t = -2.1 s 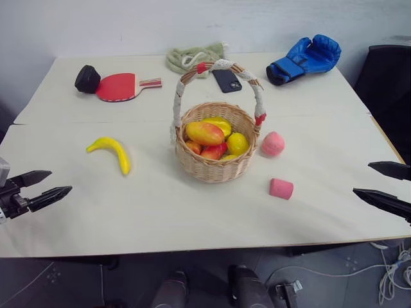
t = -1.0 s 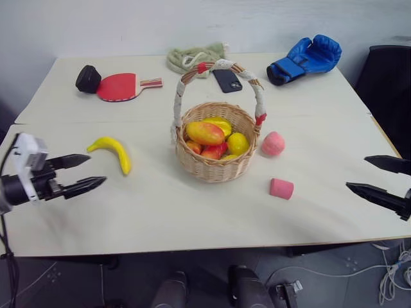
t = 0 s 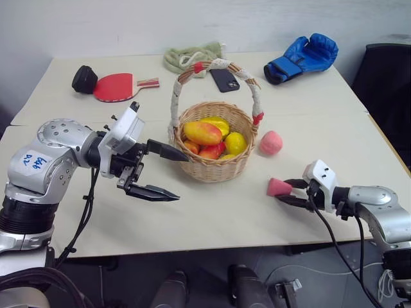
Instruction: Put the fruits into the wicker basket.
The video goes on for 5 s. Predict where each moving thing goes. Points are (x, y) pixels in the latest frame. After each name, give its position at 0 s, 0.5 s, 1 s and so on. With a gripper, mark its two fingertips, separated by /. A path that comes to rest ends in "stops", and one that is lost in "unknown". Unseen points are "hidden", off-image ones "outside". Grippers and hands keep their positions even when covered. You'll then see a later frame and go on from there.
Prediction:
pink foam cylinder: (279, 188) (310, 192) (346, 200) (375, 205) (372, 203) (372, 203) (371, 203) stops
yellow banana: hidden hidden hidden (122, 148) (116, 151) (118, 151) (123, 154) (129, 157) (173, 153) (223, 145) (231, 146)
wicker basket with fruit: (217, 133) (220, 133) (224, 133) (226, 133) (222, 133) (222, 133) (220, 133) (217, 133) (219, 132) stops
left gripper: (189, 160)/(180, 198) (182, 156)/(177, 184) (170, 155)/(169, 167) (158, 150)/(161, 152) (145, 136)/(147, 141) (128, 150)/(134, 156) (128, 156)/(134, 161) (130, 162)/(134, 167) (166, 152)/(171, 161) (210, 135)/(216, 148) (201, 135)/(199, 161)
right gripper: (283, 182)/(275, 196) (289, 168)/(278, 186) (292, 149)/(278, 177) (293, 135)/(277, 171) (284, 140)/(270, 177) (274, 141)/(261, 182) (273, 140)/(260, 179) (273, 139)/(259, 178) (280, 138)/(263, 174) (288, 137)/(267, 171) (310, 141)/(284, 160)

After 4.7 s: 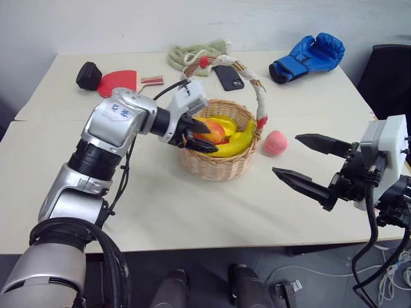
pink foam cylinder: (366, 201) (369, 203) hidden (363, 191) hidden (363, 191) hidden hidden hidden (357, 187) (360, 190)
yellow banana: (232, 145) (230, 147) (223, 147) (218, 146) (215, 146) (217, 146) (216, 146) (213, 146) (215, 137) (277, 133) (305, 135)
pink peach: (275, 143) (276, 143) (271, 141) (268, 139) (271, 152) (222, 131) (217, 142) (208, 143) (209, 132) (270, 130) (298, 134)
wicker basket with fruit: (219, 132) (221, 131) (214, 131) (209, 130) (206, 130) (209, 130) (208, 130) (205, 130) (206, 122) (280, 121) (313, 123)
left gripper: (211, 132)/(218, 150) (194, 137)/(187, 169) (196, 128)/(192, 161) (197, 120)/(196, 154) (192, 114)/(193, 147) (184, 111)/(187, 140) (182, 110)/(186, 138) (192, 106)/(195, 136) (191, 103)/(195, 133) (207, 102)/(210, 131) (211, 100)/(214, 129)
right gripper: (295, 137)/(272, 169) (319, 143)/(292, 155) (296, 136)/(273, 144) (275, 131)/(257, 137) (277, 144)/(257, 155) (229, 122)/(207, 137) (230, 117)/(207, 137) (260, 108)/(234, 119) (249, 110)/(242, 114) (325, 117)/(318, 120) (374, 138)/(348, 142)

